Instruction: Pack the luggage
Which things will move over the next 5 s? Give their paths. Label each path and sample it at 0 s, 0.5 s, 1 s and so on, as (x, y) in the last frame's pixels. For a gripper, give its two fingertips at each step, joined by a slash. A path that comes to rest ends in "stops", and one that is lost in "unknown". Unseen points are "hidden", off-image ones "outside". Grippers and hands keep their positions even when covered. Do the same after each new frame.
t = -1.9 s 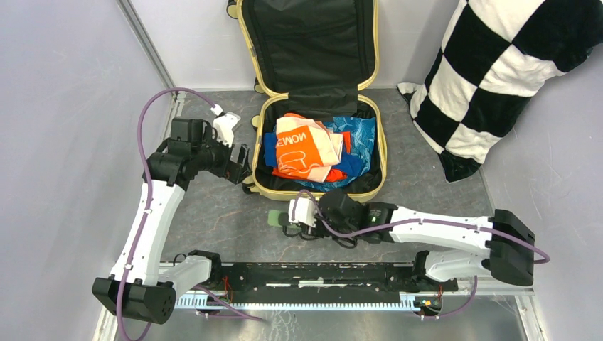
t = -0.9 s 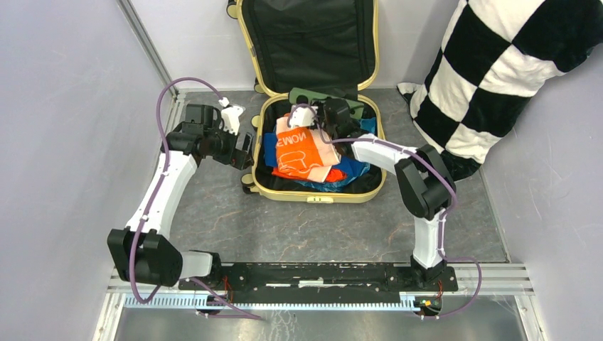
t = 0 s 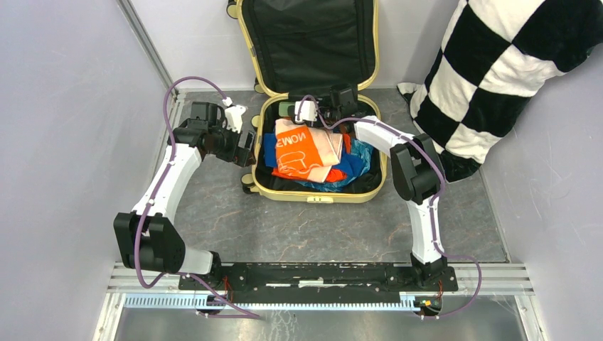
yellow hard-shell suitcase: (314, 104) (314, 104) (314, 104) (314, 104) (314, 104) (314, 104) (314, 104) (315, 109) (313, 129) (311, 142) (299, 143)
robot's left gripper: (233, 152)/(254, 161) (232, 150)/(254, 159) (228, 143)/(251, 152) (223, 143)/(246, 151) (224, 147)/(246, 155) (224, 146)/(246, 154) (223, 146)/(245, 154) (217, 140)/(241, 148) (208, 139)/(234, 153) (196, 137)/(224, 147) (202, 122)/(228, 128)
robot's right gripper: (315, 117)/(317, 105) (315, 119)/(321, 96) (332, 60)/(356, 41) (387, 10)/(409, 6) (376, 27)/(392, 21) (371, 31)/(380, 28) (376, 37)/(376, 37) (383, 71)/(384, 71) (389, 143)/(405, 146) (394, 151)/(407, 155) (364, 181)/(373, 182)

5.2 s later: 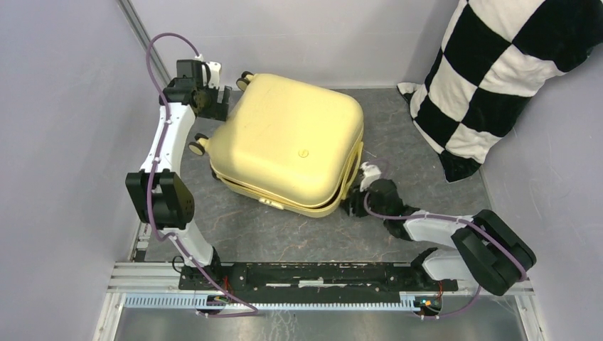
yellow hard-shell suitcase: (286, 143) (285, 144) (285, 144) (285, 144) (285, 144) (287, 147) (285, 147) (280, 144) (275, 140) stops
robot's left gripper: (201, 111)/(227, 116) (213, 111)/(239, 118) (193, 149)/(221, 160) (190, 192)/(215, 204) (188, 172)/(214, 178) (193, 145)/(218, 148) (197, 155)/(222, 156) (198, 155)/(223, 158) (179, 144)/(206, 143) (162, 163)/(187, 157) (186, 177)/(202, 173)
robot's right gripper: (340, 204)/(349, 201) (364, 179)/(376, 179) (372, 119)/(383, 124) (354, 90)/(362, 96) (344, 120)/(349, 123) (344, 184)/(351, 185) (355, 196)/(366, 194) (331, 211)/(340, 206) (309, 207)/(319, 202) (340, 191)/(354, 184) (329, 195)/(340, 180)

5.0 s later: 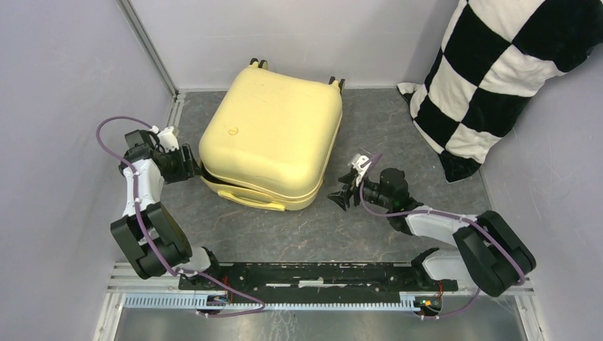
yellow hard-shell suitcase: (272, 138) (272, 138) (272, 138) (273, 138) (274, 141) (276, 144) (278, 145) (281, 134) (284, 125) stops
robot's left gripper: (187, 177)/(202, 173) (196, 175)/(203, 173) (201, 174)/(204, 173) (202, 173)/(204, 172) (203, 167)/(205, 167) (199, 166)/(201, 166) (202, 169)/(204, 169) (219, 170)/(221, 170) (234, 179)/(235, 180) (237, 175)/(238, 176) (207, 163)/(224, 166)
robot's right gripper: (328, 195)/(338, 179) (319, 187)/(325, 175) (320, 182)/(320, 182) (319, 190)/(319, 190) (310, 206)/(310, 206) (301, 216)/(301, 215) (337, 194)/(348, 190) (334, 154)/(345, 152) (349, 155)/(363, 153) (351, 182)/(364, 174) (343, 167)/(353, 158)

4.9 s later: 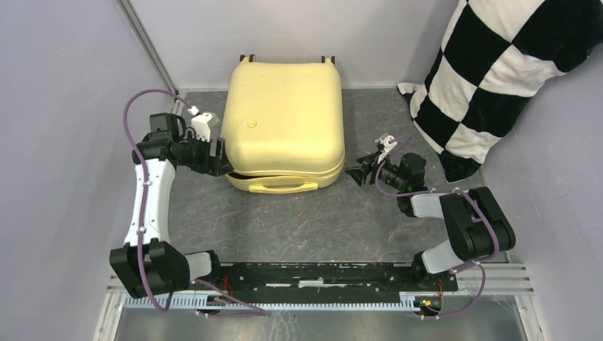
yellow hard-shell suitcase: (285, 125) (280, 124) (280, 124) (280, 124) (280, 124) (278, 123) (278, 124) (281, 126) (283, 130) (279, 133) (269, 130)
robot's left gripper: (214, 164)/(232, 169) (209, 161)/(220, 160) (218, 159)/(221, 158) (219, 158)/(220, 158) (219, 158)/(220, 158) (218, 157)/(218, 157) (218, 157)/(219, 157) (218, 153)/(218, 153) (218, 151)/(218, 151) (216, 166)/(217, 166) (223, 183)/(223, 183)
robot's right gripper: (346, 169)/(356, 160) (339, 166)/(346, 157) (340, 164)/(340, 163) (339, 166)/(342, 161) (336, 170)/(342, 159) (337, 167)/(337, 167) (342, 170)/(342, 170) (333, 184)/(333, 184) (321, 195)/(321, 195) (330, 188)/(330, 188) (336, 163)/(336, 163)

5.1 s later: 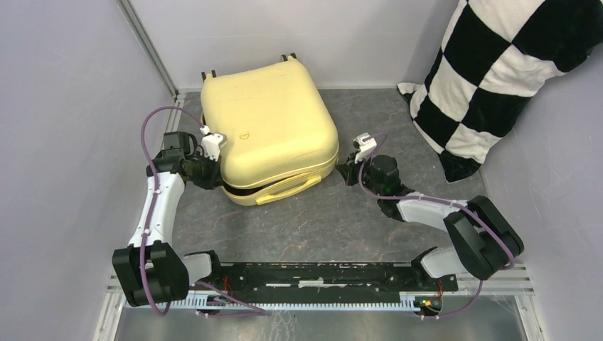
yellow hard-shell suitcase: (268, 130) (271, 128) (271, 128) (270, 126) (269, 126) (269, 126) (272, 127) (277, 128) (280, 128) (285, 125) (297, 125)
robot's left gripper: (224, 182)/(224, 183) (236, 182)/(236, 182) (233, 182)/(233, 182) (226, 179)/(226, 179) (225, 178)/(225, 178) (225, 178)/(225, 178) (226, 176)/(226, 176) (227, 171)/(227, 171) (227, 171)/(227, 171) (235, 170)/(235, 170) (261, 173)/(274, 186)
robot's right gripper: (335, 166)/(335, 166) (325, 197)/(328, 194) (351, 166)/(361, 160) (342, 151)/(351, 142) (339, 151)/(344, 144) (341, 151)/(341, 151) (336, 162)/(336, 162) (313, 179)/(313, 179) (278, 184)/(278, 184) (268, 207)/(273, 200) (352, 166)/(363, 165)

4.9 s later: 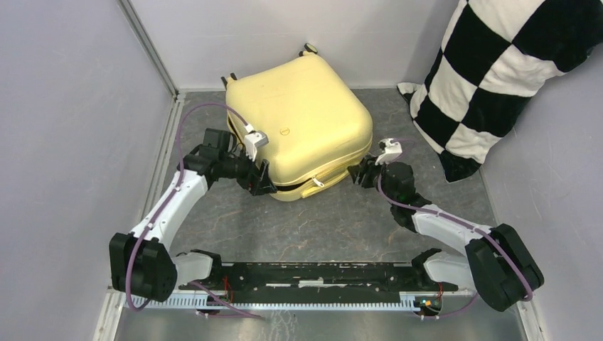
robot's left gripper: (263, 177)/(276, 189) (206, 121)/(224, 122) (215, 120)/(227, 116) (225, 122)/(228, 121) (224, 140)/(225, 140) (205, 153)/(223, 167) (190, 127)/(206, 148) (196, 114)/(209, 137) (209, 122)/(210, 125) (211, 120)/(212, 120) (212, 119)/(212, 119)
robot's right gripper: (348, 167)/(360, 166) (359, 159)/(371, 160) (360, 155)/(372, 157) (360, 148)/(371, 150) (359, 131)/(370, 132) (361, 146)/(376, 144) (359, 157)/(373, 150) (352, 168)/(365, 158) (350, 170)/(361, 158) (343, 169)/(350, 157) (341, 166)/(344, 160)

